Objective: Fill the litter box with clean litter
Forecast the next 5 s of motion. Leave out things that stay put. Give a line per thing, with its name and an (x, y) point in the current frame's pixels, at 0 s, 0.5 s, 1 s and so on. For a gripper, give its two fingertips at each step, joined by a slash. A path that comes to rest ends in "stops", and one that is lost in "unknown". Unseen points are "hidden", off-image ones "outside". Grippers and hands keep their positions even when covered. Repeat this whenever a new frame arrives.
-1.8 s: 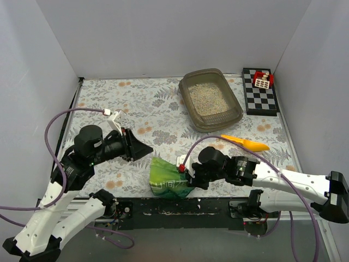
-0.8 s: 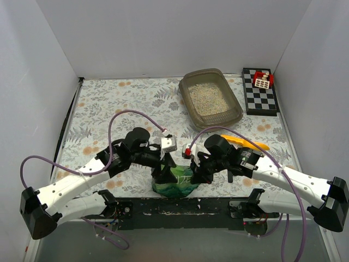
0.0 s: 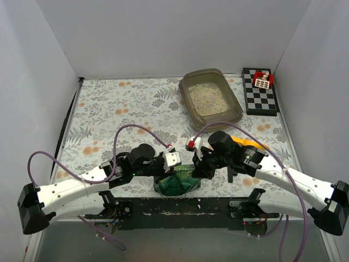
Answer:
green litter bag: (177, 181) (178, 155) (176, 158) (177, 157) (177, 157) (177, 157) (177, 157) (177, 157) (176, 152) (175, 149) (174, 149)
black bag clip: (231, 171) (231, 171) (231, 171) (231, 171) (231, 171) (231, 171) (231, 169) (232, 163) (231, 132) (218, 118) (209, 109)
robot's left gripper: (174, 171)/(175, 173) (172, 147)/(172, 149) (168, 154)/(169, 155) (170, 152)/(170, 154) (169, 152)/(170, 153) (169, 152)/(170, 153) (169, 152)/(170, 153) (168, 151)/(171, 154) (170, 130)/(179, 139) (188, 106)/(196, 109) (192, 101)/(196, 103)
robot's right gripper: (192, 175)/(192, 175) (191, 151)/(191, 151) (191, 153)/(200, 143) (223, 146)/(239, 146) (234, 168)/(244, 172) (232, 168)/(240, 172) (232, 170)/(233, 170) (233, 164)/(233, 164) (233, 134)/(233, 134) (223, 119)/(223, 119) (214, 111)/(214, 111)

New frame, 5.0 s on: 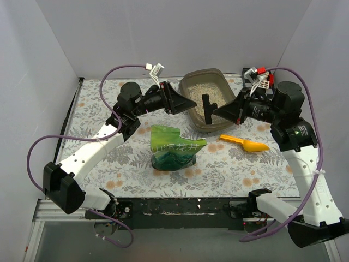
black bag clip: (208, 109) (195, 109) (191, 108) (191, 110) (189, 115) (189, 115) (189, 115) (194, 121) (195, 127) (191, 131) (182, 137)
robot's left gripper: (192, 101)/(196, 103) (191, 101)/(195, 102) (189, 100)/(189, 101) (187, 103)/(188, 103) (186, 106)/(186, 107) (186, 106)/(186, 106) (185, 107)/(187, 111) (166, 121)/(174, 129) (161, 145)/(168, 154) (164, 147)/(165, 148) (164, 147)/(165, 148)
robot's right gripper: (214, 111)/(214, 111) (199, 111)/(199, 111) (197, 110)/(197, 110) (198, 112)/(204, 107) (197, 118)/(202, 112) (193, 115)/(196, 110) (194, 112)/(194, 112) (200, 118)/(200, 118) (201, 124)/(201, 124) (195, 128)/(195, 128) (185, 133)/(185, 133)

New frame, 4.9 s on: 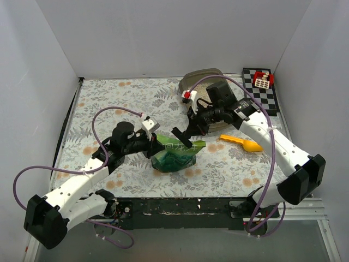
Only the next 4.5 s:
black bag clip: (183, 137) (181, 139) (179, 127) (182, 136) (184, 142) (186, 148) (188, 148) (186, 150) (186, 147) (186, 146)
robot's left gripper: (164, 147)/(165, 148) (164, 146)/(165, 147) (165, 146)/(165, 147) (165, 146)/(165, 147) (165, 147)/(166, 148) (165, 148)/(166, 148) (166, 148)/(167, 149) (165, 149)/(166, 150) (164, 147)/(166, 149) (159, 129)/(171, 143)
robot's right gripper: (185, 133)/(185, 133) (183, 136)/(183, 136) (181, 124)/(181, 124) (184, 134)/(184, 134) (186, 142)/(186, 142) (188, 145)/(188, 145) (191, 146)/(191, 146) (189, 148)/(189, 147) (193, 154)/(198, 138) (195, 130)/(212, 118)

